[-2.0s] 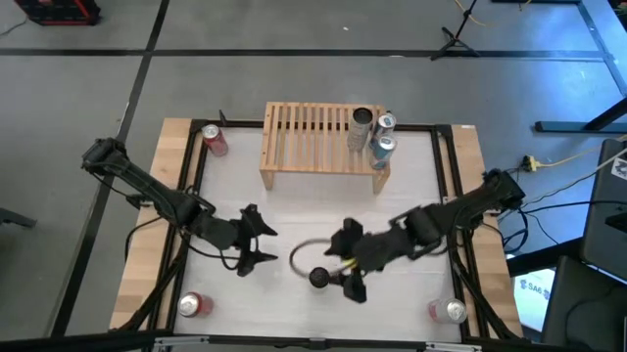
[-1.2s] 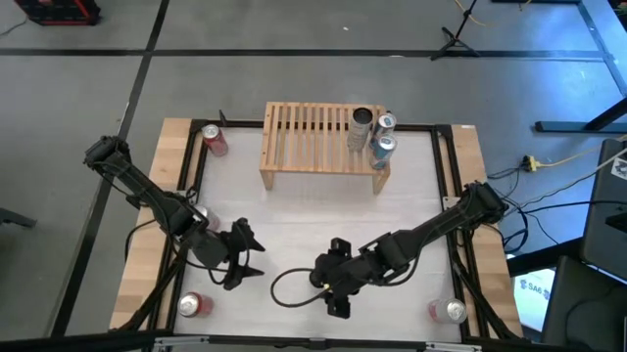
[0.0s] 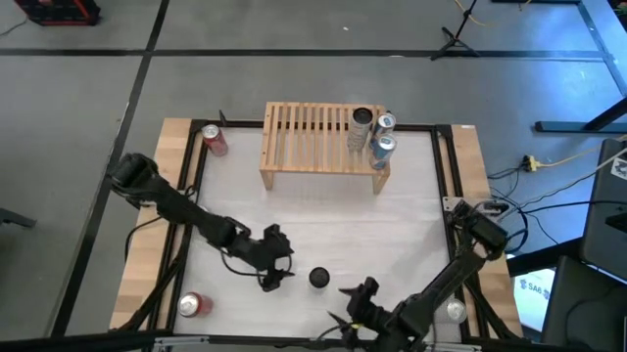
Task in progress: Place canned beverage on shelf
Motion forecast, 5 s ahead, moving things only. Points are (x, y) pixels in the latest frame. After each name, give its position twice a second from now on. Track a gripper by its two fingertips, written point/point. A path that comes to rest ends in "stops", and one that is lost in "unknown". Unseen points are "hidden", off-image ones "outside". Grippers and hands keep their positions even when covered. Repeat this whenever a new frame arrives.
silver can with black top: (319, 277) (316, 276) (315, 277) (315, 278) (315, 278) (315, 278) (315, 278) (317, 276) (326, 247) (339, 202) (345, 177)
robot's left gripper: (294, 254)/(295, 274) (307, 249)/(308, 269) (309, 252)/(309, 272) (306, 255)/(306, 275) (306, 255)/(305, 275) (306, 255)/(306, 275) (306, 255)/(306, 275) (306, 260)/(305, 280) (294, 254)/(291, 274) (271, 235)/(266, 256) (267, 224)/(263, 246)
robot's right gripper: (329, 310)/(339, 289) (311, 293)/(324, 275) (307, 284)/(320, 267) (312, 290)/(324, 272) (316, 300)/(328, 281) (312, 300)/(327, 278) (309, 300)/(325, 279) (304, 281)/(320, 264) (311, 273)/(321, 261) (323, 207)/(336, 197) (334, 159)/(349, 153)

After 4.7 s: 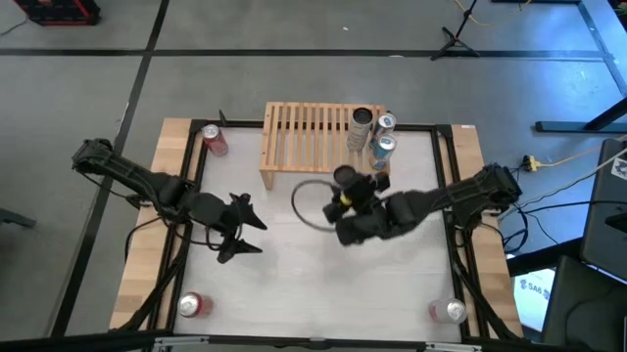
silver can with black top: (344, 184) (345, 173) (346, 161) (355, 155) (356, 162) (357, 154) stops
robot's right gripper: (333, 181)/(347, 173) (335, 153)/(350, 148) (340, 155)/(355, 149) (350, 153)/(366, 147) (345, 160)/(359, 154) (347, 151)/(361, 145) (345, 152)/(360, 146) (345, 150)/(364, 143) (344, 150)/(365, 142) (343, 130)/(365, 122) (327, 149)/(343, 134)

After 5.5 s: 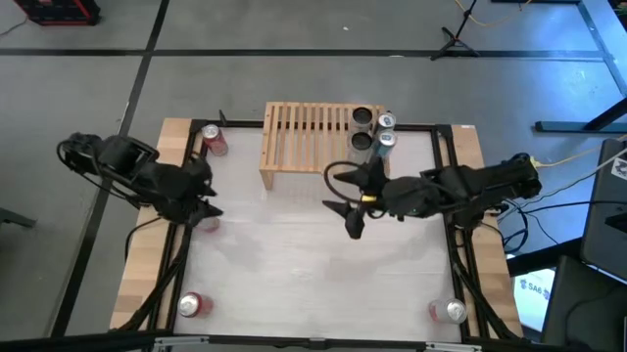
red soda can: (215, 140) (215, 140) (215, 140) (215, 140) (215, 140) (215, 140) (215, 140) (215, 140) (221, 156) (224, 163) (225, 164)
robot's left gripper: (216, 197)/(222, 213) (196, 198)/(207, 211) (197, 197)/(212, 207) (207, 183)/(225, 188) (209, 155)/(229, 157) (207, 131)/(227, 132) (206, 124)/(225, 130) (205, 129)/(223, 137) (210, 140)/(227, 149) (224, 151)/(240, 159) (212, 142)/(231, 150)
robot's right gripper: (323, 200)/(334, 177) (322, 211)/(332, 188) (327, 211)/(337, 189) (359, 206)/(367, 182) (384, 194)/(389, 167) (388, 183)/(395, 157) (387, 174)/(397, 149) (382, 179)/(391, 153) stops

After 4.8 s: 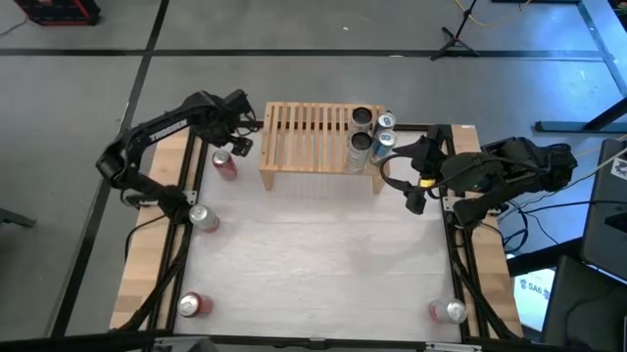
red soda can: (224, 164) (225, 164) (226, 164) (226, 163) (226, 163) (228, 163) (231, 184) (244, 212) (262, 239) (280, 257) (288, 256)
robot's left gripper: (220, 145)/(238, 153) (209, 149)/(227, 158) (211, 150)/(229, 158) (214, 149)/(232, 157) (217, 156)/(234, 163) (218, 157)/(231, 164) (219, 169)/(231, 179) (229, 197)/(235, 211) (251, 229)/(250, 247) (280, 237)/(274, 255) (291, 236)/(279, 251)
robot's right gripper: (383, 177)/(392, 151) (383, 181)/(390, 155) (383, 181)/(390, 155) (383, 181)/(390, 154) (383, 180)/(390, 154) (383, 181)/(390, 154) (381, 182)/(388, 156) (373, 207)/(377, 182) (374, 231)/(381, 206) (371, 261)/(377, 237) (369, 265)/(374, 241)

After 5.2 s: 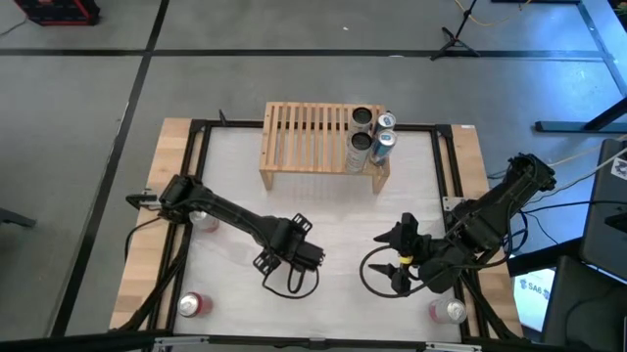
red soda can: (291, 255) hidden hidden hidden hidden hidden hidden hidden hidden hidden (312, 190)
robot's left gripper: (293, 236)/(279, 253) (299, 232)/(287, 252) (288, 248)/(302, 268) (277, 248)/(299, 255) (279, 241)/(300, 246) (278, 241)/(299, 248) (282, 235)/(298, 249) (282, 236)/(296, 249) (280, 237)/(293, 251) (300, 197)/(310, 216) (301, 181)/(307, 200)
robot's right gripper: (369, 265)/(374, 241) (369, 265)/(374, 240) (379, 257)/(383, 232) (388, 251)/(391, 226) (390, 255)/(392, 230) (391, 254)/(393, 229) (391, 254)/(393, 229) (391, 255)/(393, 229) (391, 255)/(393, 230) (388, 249)/(392, 225) (380, 237)/(387, 216)

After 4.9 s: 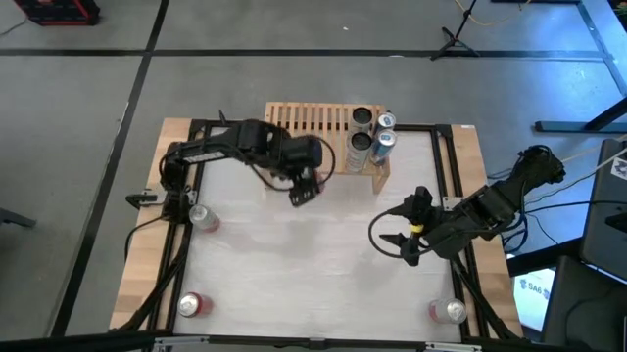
red soda can: (312, 180) (312, 231) (311, 234) (311, 236) stops
robot's left gripper: (301, 170)/(309, 189) (307, 215)/(312, 234) (305, 223)/(311, 241) (306, 225)/(312, 243) (309, 224)/(314, 242) (309, 221)/(316, 242) (308, 217)/(315, 240) (261, 215)/(267, 240) (248, 211)/(252, 235) stops
robot's right gripper: (380, 237)/(387, 215) (372, 247)/(378, 225) (371, 252)/(376, 230) (371, 252)/(376, 231) (371, 252)/(376, 231) (371, 252)/(377, 231) (369, 254)/(374, 233) (337, 255)/(342, 232) (306, 246)/(313, 226) stops

